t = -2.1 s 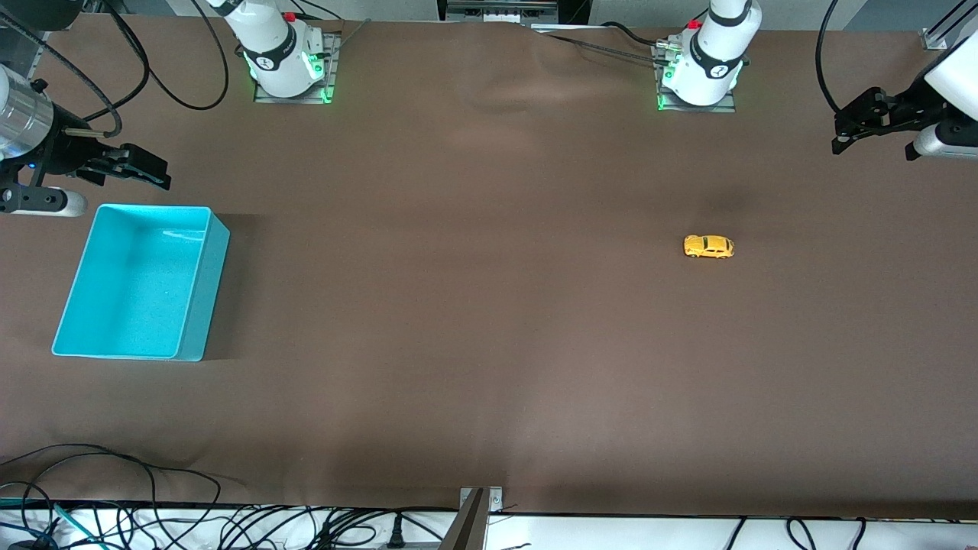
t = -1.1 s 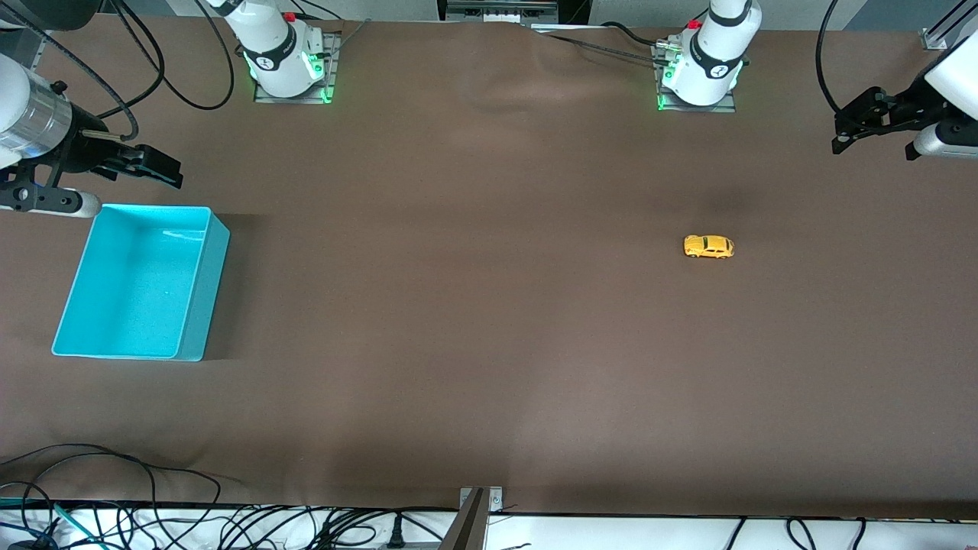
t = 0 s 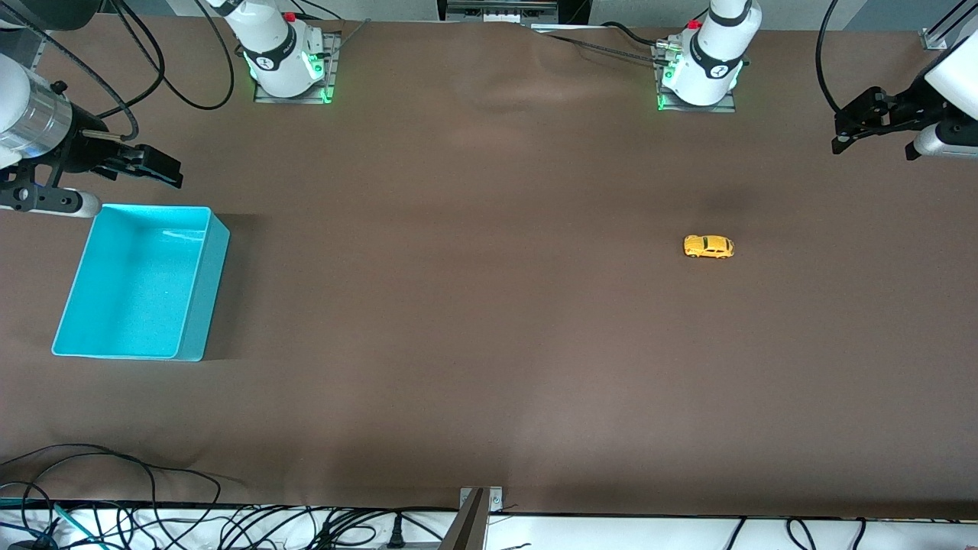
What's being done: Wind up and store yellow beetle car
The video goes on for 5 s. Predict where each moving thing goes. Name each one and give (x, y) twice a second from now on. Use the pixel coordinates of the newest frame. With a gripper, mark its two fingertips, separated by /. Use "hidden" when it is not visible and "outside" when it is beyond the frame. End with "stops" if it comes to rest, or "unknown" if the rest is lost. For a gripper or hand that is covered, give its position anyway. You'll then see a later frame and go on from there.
robot's left gripper: (837, 147)/(904, 153) (837, 147)/(904, 153) (838, 147)/(905, 153) (836, 147)/(903, 154) (795, 189)/(852, 195) (747, 226)/(795, 231) (712, 218)/(753, 228) (711, 205)/(737, 237) (712, 215)/(721, 252) (707, 221)/(712, 257) (707, 232)/(710, 252)
robot's right gripper: (118, 175)/(177, 182) (118, 175)/(177, 182) (121, 178)/(179, 184) (123, 180)/(181, 187) (126, 182)/(183, 189) (124, 185)/(182, 191) (122, 186)/(180, 192) (124, 187)/(182, 194) (128, 192)/(184, 198) (130, 198)/(186, 205) (131, 199)/(187, 205)

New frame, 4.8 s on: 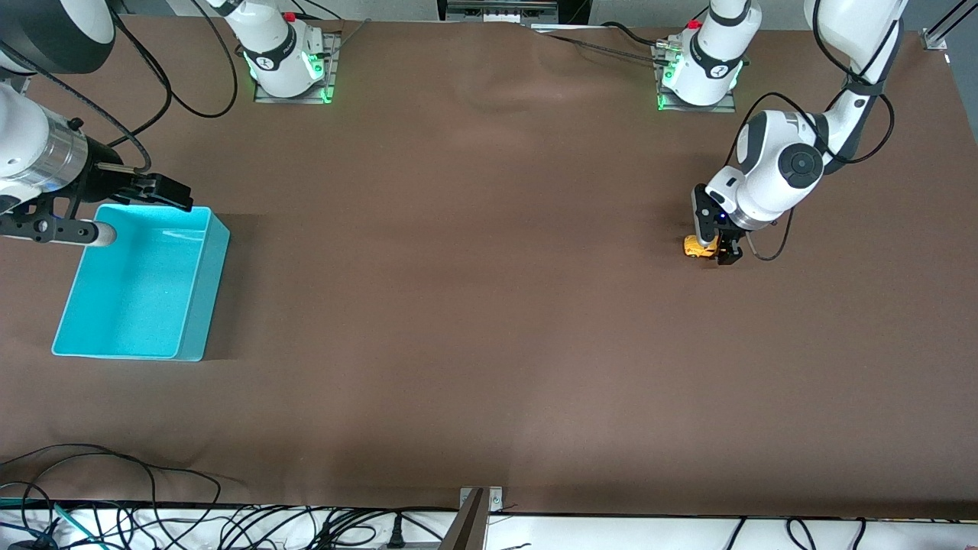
yellow beetle toy car: (709, 246) (710, 244) (736, 245) (757, 247) (720, 247) (611, 251) (465, 257) (336, 264) (283, 268) (271, 269) (271, 269)
robot's left gripper: (708, 223)/(712, 257) (709, 234)/(712, 251) (735, 236)/(737, 253) (762, 239)/(764, 256) (759, 238)/(766, 269) (760, 243)/(769, 279) (778, 249)/(791, 286) (830, 212)/(854, 255) (852, 153)/(897, 199) (862, 94)/(927, 122) (840, 81)/(908, 96)
robot's right gripper: (131, 199)/(187, 205) (131, 200)/(187, 206) (131, 200)/(187, 206) (130, 200)/(187, 206) (131, 201)/(187, 207) (132, 201)/(188, 207) (132, 202)/(188, 207) (132, 202)/(188, 207) (134, 204)/(190, 209) (144, 208)/(197, 218) (160, 216)/(208, 235)

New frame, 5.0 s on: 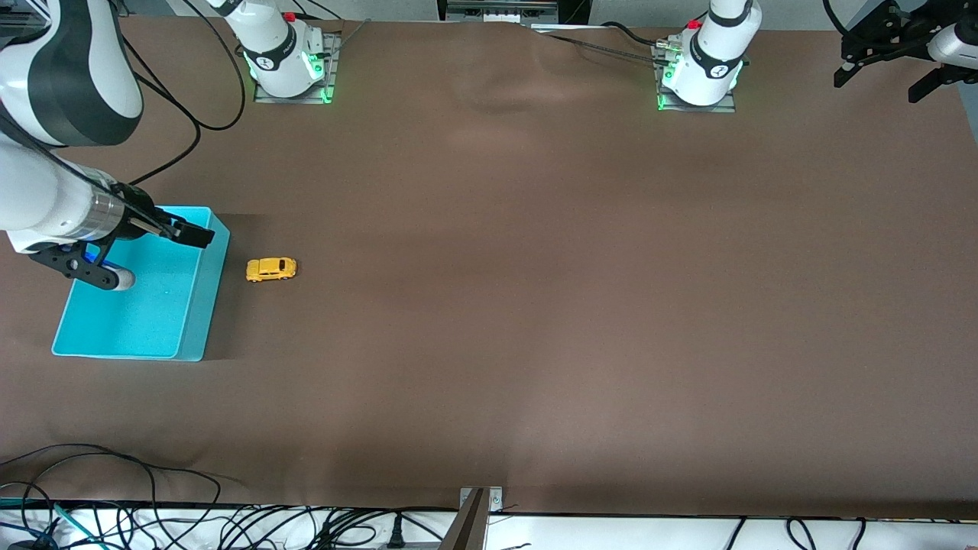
robot's left gripper: (840, 82)/(908, 96) (834, 95)/(900, 109) (822, 121)/(885, 134) stops
robot's right gripper: (162, 216)/(209, 236) (183, 229)/(224, 257) (213, 239)/(247, 269) (244, 239)/(275, 268) (258, 237)/(286, 265) (264, 240)/(287, 272) (263, 246)/(283, 278) (259, 246)/(278, 279) (260, 249)/(279, 281) (267, 255)/(279, 272) (254, 252)/(268, 269)

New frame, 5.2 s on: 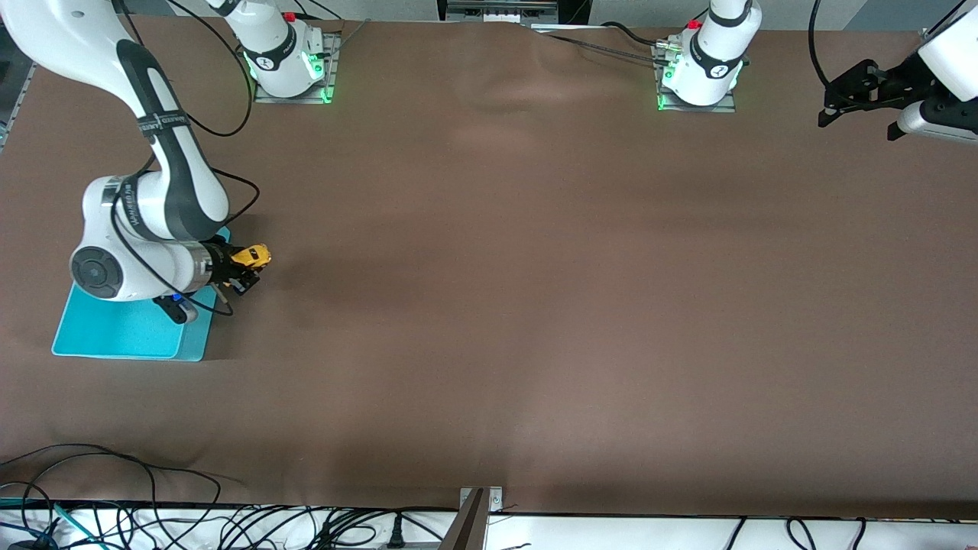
yellow beetle toy car: (249, 258) (213, 256) (181, 254) (159, 254) (160, 262) (167, 272) (176, 283) stops
robot's left gripper: (824, 120)/(887, 133) (824, 120)/(887, 133) (824, 120)/(887, 133) (824, 120)/(887, 133) (824, 120)/(887, 133) (824, 120)/(887, 133) (824, 120)/(887, 133) (824, 120)/(887, 133) (824, 120)/(887, 133) (823, 120)/(886, 133) (840, 125)/(907, 135)
robot's right gripper: (240, 252)/(255, 269) (208, 251)/(227, 266) (168, 249)/(188, 262) (149, 249)/(172, 258) (155, 259)/(177, 266) (156, 265)/(177, 271) (148, 267)/(183, 276) (129, 267)/(170, 277) (114, 256)/(158, 265) (98, 244)/(149, 252) (101, 230)/(157, 236)

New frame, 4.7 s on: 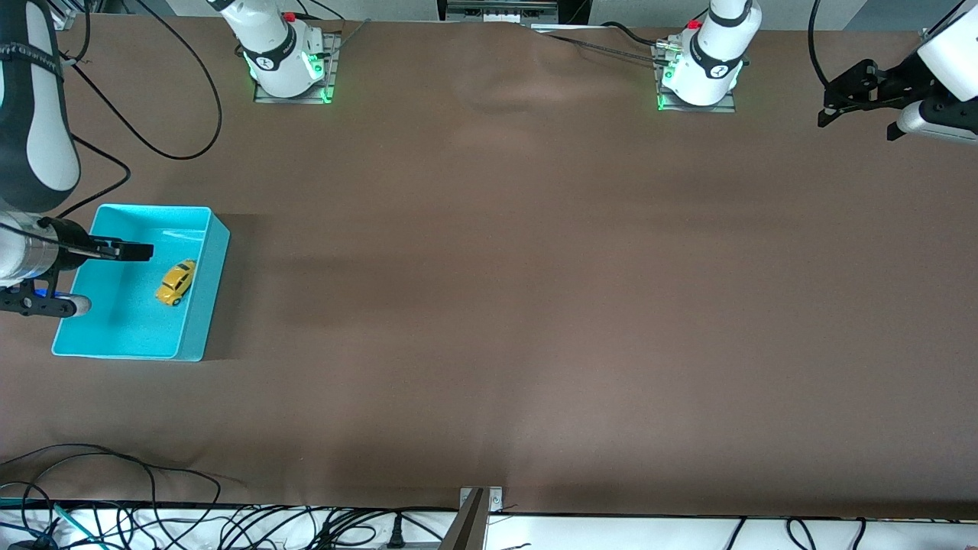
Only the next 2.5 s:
robot's left gripper: (823, 120)/(886, 133) (853, 131)/(925, 138) (860, 133)/(931, 140) (860, 135)/(928, 140) stops
robot's right gripper: (98, 243)/(150, 250) (100, 219)/(159, 225) (87, 187)/(153, 192) (74, 175)/(139, 182) stops

